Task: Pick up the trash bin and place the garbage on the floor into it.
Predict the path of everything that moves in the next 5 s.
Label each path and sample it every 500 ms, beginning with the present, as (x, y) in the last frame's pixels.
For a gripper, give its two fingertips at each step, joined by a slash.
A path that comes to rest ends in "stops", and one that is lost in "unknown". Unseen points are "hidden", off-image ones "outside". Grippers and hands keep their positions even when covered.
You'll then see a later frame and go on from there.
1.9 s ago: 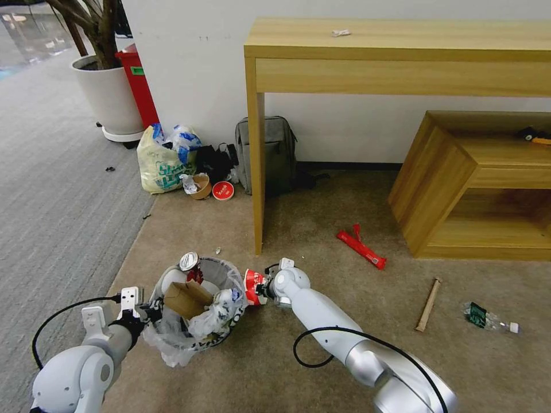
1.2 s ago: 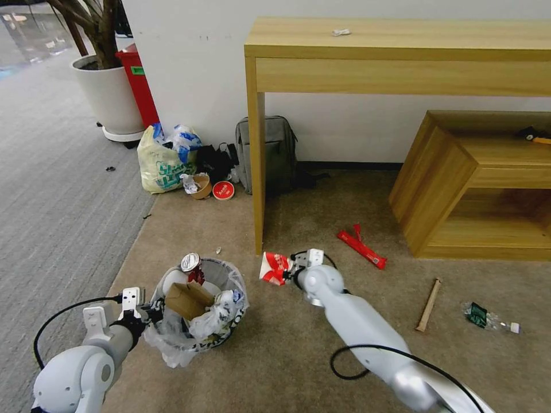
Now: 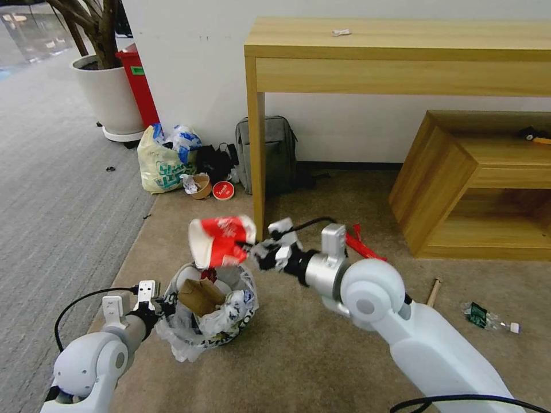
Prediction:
red paper bowl: (221, 242) (210, 281) (211, 293) (212, 292) (218, 290) (217, 290) (216, 292) (218, 295) (221, 297) stops
crushed plastic bottle with green label: (488, 319) (488, 319) (488, 319) (488, 319) (488, 319) (488, 319) (488, 319) (488, 319) (484, 320) (469, 320) (451, 321)
long brown paper sleeve: (429, 305) (429, 305) (429, 305) (429, 305) (429, 305) (429, 305) (429, 305) (429, 305) (428, 305) hidden (389, 307)
red plastic wrapper: (361, 247) (361, 247) (361, 247) (361, 247) (361, 247) (361, 247) (361, 247) (360, 247) (357, 247) (346, 248) (332, 248)
robot's right gripper: (237, 245)/(236, 245) (231, 280)/(230, 280) (228, 292)/(227, 292) (228, 288)/(225, 290) (239, 278)/(219, 288) (255, 257)/(225, 271) (301, 229)/(269, 238) (367, 238)/(333, 244) (372, 241)/(337, 247) (374, 243)/(339, 249) (374, 245)/(339, 251)

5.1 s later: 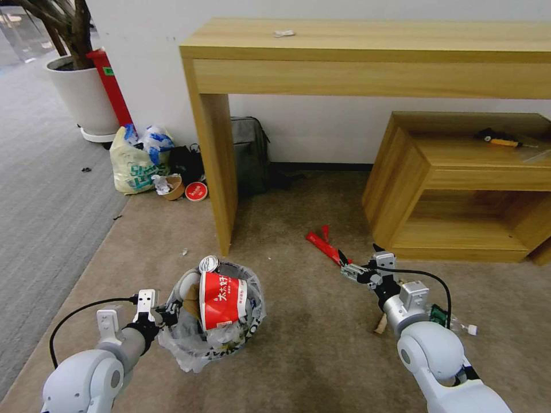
crushed plastic bottle with green label: (448, 321) (414, 321) (388, 321) (380, 321) (380, 321) (381, 321) (381, 321) (380, 319) (382, 313) (383, 290) (368, 257)
long brown paper sleeve: (389, 307) (358, 308) (334, 308) (326, 307) stops
red plastic wrapper: (329, 249) (302, 249) (281, 250) (273, 250) stops
robot's right gripper: (374, 246)/(339, 252) (377, 248)/(342, 254) (380, 251)/(345, 257) (403, 263)/(370, 273) (421, 303)/(396, 316) (420, 319)/(399, 332) (405, 320)/(384, 332) (395, 323)/(380, 329) (388, 325)/(383, 327) (395, 304)/(390, 307) (374, 259)/(369, 265)

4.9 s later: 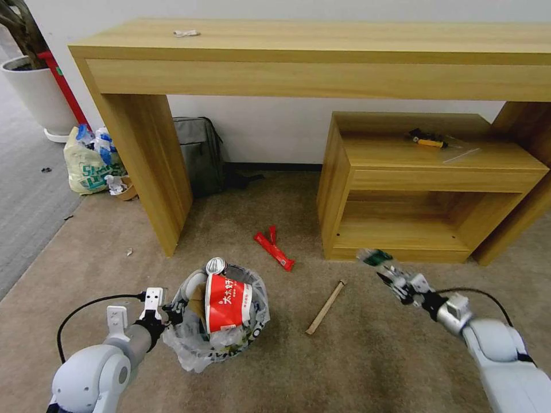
trash bin with plastic liner: (219, 313) (228, 310) (230, 309) (224, 308) (225, 307) (226, 308) (226, 309) (226, 310) (226, 310) (226, 309) (221, 310)
red paper bowl: (228, 303) (238, 299) (240, 299) (234, 298) (236, 305) (238, 310) (238, 314) (238, 317) (238, 317) (236, 315) (231, 316)
crushed plastic bottle with green label: (381, 262) (320, 233) (273, 241) (244, 274) (243, 285) (243, 295) (247, 300) (248, 301) (244, 296) (248, 298) (242, 298)
robot's left gripper: (189, 298)/(189, 298) (199, 293)/(199, 293) (201, 292)/(201, 292) (195, 291)/(196, 291) (196, 290)/(196, 290) (198, 291)/(198, 291) (199, 292)/(199, 292) (198, 293)/(198, 293) (198, 294)/(198, 294) (197, 293)/(197, 293) (190, 294)/(190, 294)
robot's right gripper: (383, 266)/(377, 271) (326, 235)/(322, 243) (281, 232)/(280, 242) (257, 256)/(258, 266) (254, 275)/(257, 284) (244, 278)/(247, 287) (249, 262)/(255, 287) (258, 233)/(260, 271) (249, 232)/(248, 270) (256, 222)/(251, 260) (303, 207)/(281, 236)

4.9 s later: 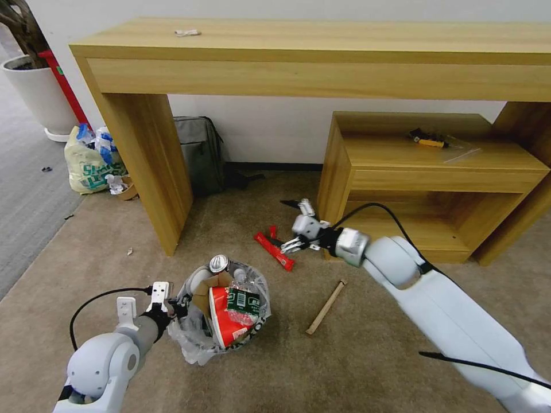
long brown paper sleeve: (326, 307) (326, 307) (326, 307) (326, 307) (326, 307) (327, 308) (328, 305) (323, 278) (317, 252) (304, 233) (255, 239)
robot's right gripper: (290, 203)/(272, 236) (343, 237)/(314, 245) (359, 294)/(331, 289) (343, 310)/(316, 299) (341, 312)/(319, 301) (339, 311)/(323, 303) (332, 308)/(330, 307) (337, 304)/(336, 304) (336, 274)/(335, 274) (306, 223)/(306, 223) (251, 239)/(251, 239)

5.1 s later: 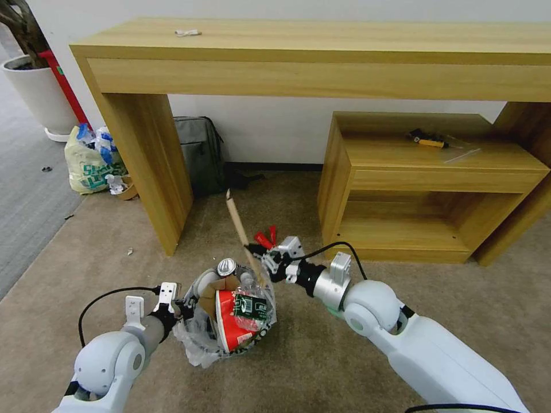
trash bin with plastic liner: (227, 312) (227, 312) (227, 312) (226, 307) (227, 305) (227, 303) (227, 303) (226, 303) (221, 305) (215, 308) (215, 308)
red paper bowl: (238, 319) (238, 320) (238, 320) (237, 315) (238, 314) (239, 311) (239, 310) (237, 309) (233, 309) (226, 311) (226, 311)
crushed plastic bottle with green label: (250, 303) (250, 303) (250, 303) (248, 299) (250, 298) (249, 297) (248, 297) (245, 299) (239, 301) (232, 301) (232, 302)
long brown paper sleeve: (245, 240) (243, 250) (241, 260) (232, 276) (230, 288) (231, 293) (226, 306) (223, 317) (219, 318) (213, 320) (212, 321)
robot's left gripper: (199, 295)/(199, 295) (200, 296)/(200, 296) (200, 296)/(200, 296) (199, 292)/(199, 292) (201, 290)/(201, 290) (201, 287)/(201, 287) (201, 287)/(202, 287) (200, 287)/(200, 287) (196, 290)/(196, 290) (188, 292)/(188, 292) (187, 293)/(187, 293)
robot's right gripper: (246, 248)/(245, 249) (238, 264)/(238, 264) (242, 264)/(242, 264) (231, 284)/(231, 284) (231, 292)/(230, 292) (231, 294)/(231, 295) (242, 281)/(227, 291) (254, 265)/(231, 280) (274, 233)/(248, 248) (316, 225)/(287, 236) (336, 232)/(306, 242)

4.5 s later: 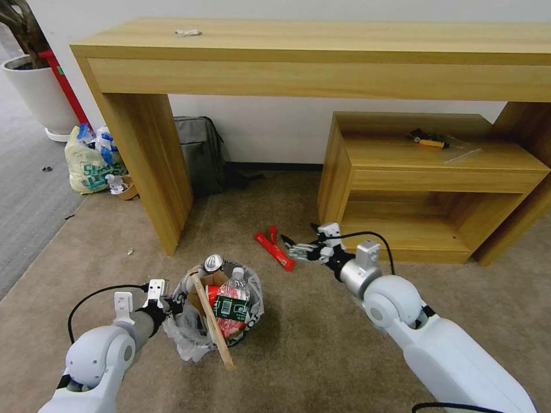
red plastic wrapper: (274, 250) (274, 255) (274, 261) (275, 268) (275, 280) stops
robot's right gripper: (316, 225)/(287, 236) (336, 232)/(306, 242) (337, 233)/(307, 244) (333, 235)/(304, 246) (331, 246)/(302, 257) (320, 283)/(298, 298) (308, 292)/(286, 306) (302, 288)/(281, 299) (296, 289)/(276, 300) (289, 294)/(276, 300) (283, 297)/(282, 298)

